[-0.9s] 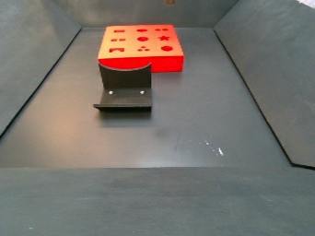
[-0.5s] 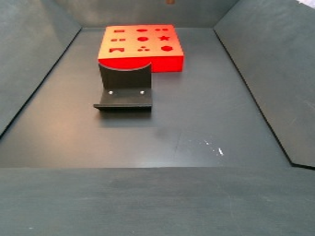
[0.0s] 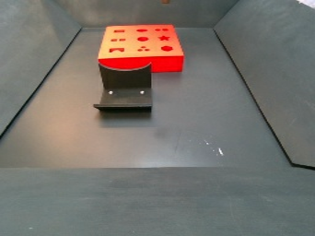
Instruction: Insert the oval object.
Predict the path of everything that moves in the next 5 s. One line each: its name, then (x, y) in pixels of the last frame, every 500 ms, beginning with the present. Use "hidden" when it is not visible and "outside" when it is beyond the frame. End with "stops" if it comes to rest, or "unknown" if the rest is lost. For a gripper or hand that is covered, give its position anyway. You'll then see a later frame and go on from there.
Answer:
brown oval peg: (165, 1) (158, 2) (163, 4) (162, 3) (156, 1) (148, 0) (147, 2) (154, 4) (159, 4) (157, 5) (150, 6)

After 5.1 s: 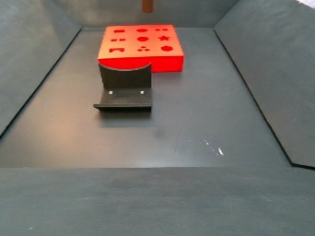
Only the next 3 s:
brown oval peg: (148, 6) (146, 7) (144, 7) (139, 9) (141, 15) stops

